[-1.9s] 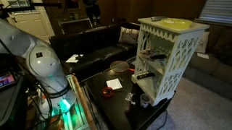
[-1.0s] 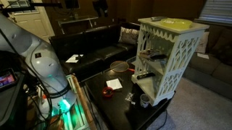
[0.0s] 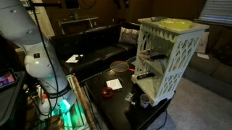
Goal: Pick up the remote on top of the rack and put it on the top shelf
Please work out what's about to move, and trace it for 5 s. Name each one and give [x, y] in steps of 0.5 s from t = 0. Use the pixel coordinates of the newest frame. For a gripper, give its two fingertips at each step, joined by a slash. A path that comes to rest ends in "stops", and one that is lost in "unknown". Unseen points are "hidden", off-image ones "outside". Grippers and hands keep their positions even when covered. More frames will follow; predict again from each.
silver remote control: [159, 18] [159, 18] [159, 18] [159, 18] [159, 18] [159, 18] [159, 18] [159, 18] [159, 18] [159, 16] [153, 16]
gripper: [128, 7]/[121, 8] [139, 11]/[131, 12] [149, 17]/[140, 17] [150, 16]/[141, 15] [154, 16]/[146, 15] [153, 19]/[145, 17] [156, 20]/[148, 18] [157, 19]/[149, 17] [157, 20]/[150, 19] [157, 20]/[153, 19] [155, 10]/[150, 9]

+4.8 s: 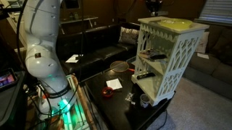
silver remote control: [159, 14] [144, 19] [129, 24] [129, 40] [130, 46] [138, 51] [142, 54] [142, 54] [143, 54] [146, 54] [148, 58]
gripper: [157, 15]/[153, 15] [145, 8]/[140, 7] [128, 21]/[123, 20] [127, 41]/[123, 40] [128, 45]/[124, 43] [133, 47]/[130, 45] [133, 54]/[132, 51] [133, 54]/[132, 51] [134, 54]/[132, 51] [138, 54]/[137, 52] [140, 59]/[138, 56]

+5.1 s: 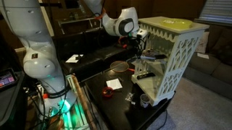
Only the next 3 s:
silver remote control: [148, 58] [152, 58] [158, 59] [160, 60] stops
gripper: [140, 58]/[138, 56] [144, 60]/[142, 57] [152, 62]/[150, 59] [156, 64]/[154, 61] [158, 65]/[155, 62] [158, 62]/[153, 57] [138, 61]/[133, 55]

